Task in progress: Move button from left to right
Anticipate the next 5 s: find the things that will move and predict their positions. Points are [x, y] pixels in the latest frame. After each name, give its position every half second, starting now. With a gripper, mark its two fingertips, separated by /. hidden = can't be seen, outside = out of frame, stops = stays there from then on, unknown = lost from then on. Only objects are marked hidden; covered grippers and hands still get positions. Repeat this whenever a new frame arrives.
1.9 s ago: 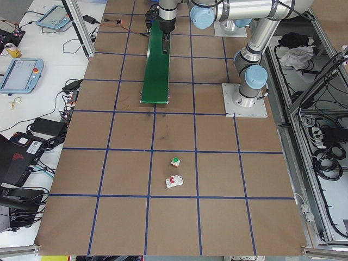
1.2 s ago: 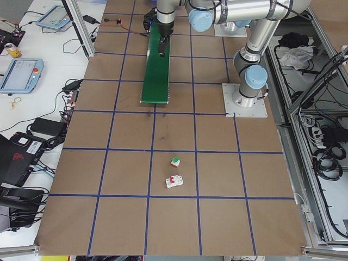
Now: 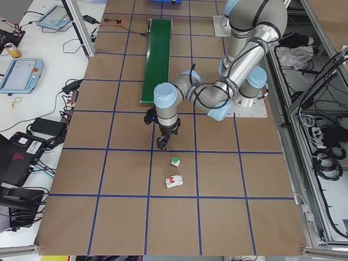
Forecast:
green push button with white and orange base: [176, 162] [176, 162] [176, 162] [176, 162] [176, 162] [174, 153] [171, 138] [167, 122] [163, 111] [158, 101] [153, 91]
right gripper: [161, 150]/[165, 145] [164, 158]/[168, 152] [167, 167]/[172, 160] [169, 170]/[174, 163] [170, 169]/[174, 163] [169, 160]/[173, 153] [166, 143]/[169, 137] [163, 126]/[166, 121] [159, 114]/[161, 109] [155, 104]/[157, 99] [152, 94]/[152, 89]

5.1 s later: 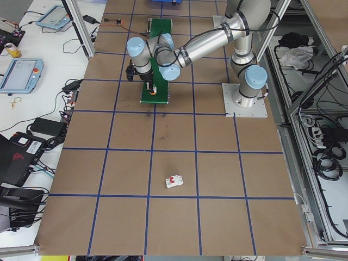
green push button with white and orange base: [153, 90] [153, 88] [152, 85] [152, 83] [153, 76] [154, 71] [154, 66] [155, 61] [155, 56] [155, 51] [156, 46]
right gripper: [151, 93]/[152, 88] [153, 86]/[153, 81] [154, 80]/[154, 74] [156, 73]/[155, 67] [162, 59]/[162, 53] [163, 56]/[163, 51] [163, 56]/[163, 50] [163, 56]/[163, 50] [162, 56]/[162, 50] stops

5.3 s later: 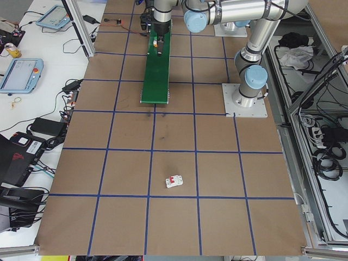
right gripper: [159, 56]/[160, 51] [161, 54]/[161, 49] [161, 54]/[162, 49] [161, 54]/[162, 49] [161, 54]/[162, 49] [162, 55]/[162, 50] [162, 55]/[162, 50] [162, 55]/[162, 50] [162, 54]/[162, 49] [164, 55]/[164, 50] [168, 56]/[168, 52]
left gripper: [154, 20]/[154, 15] [156, 28]/[156, 24] [157, 29]/[157, 24] [158, 27]/[158, 23] [159, 25]/[159, 21] outside outside outside outside outside outside

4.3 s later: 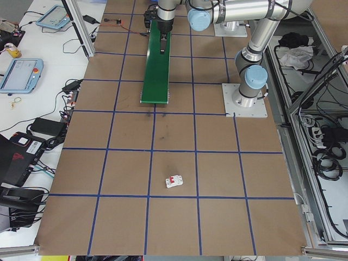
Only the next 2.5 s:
right gripper: [162, 54]/[163, 49] [166, 56]/[167, 51] [170, 58]/[171, 53] [172, 57]/[173, 52] [174, 59]/[174, 54] [175, 60]/[175, 55]

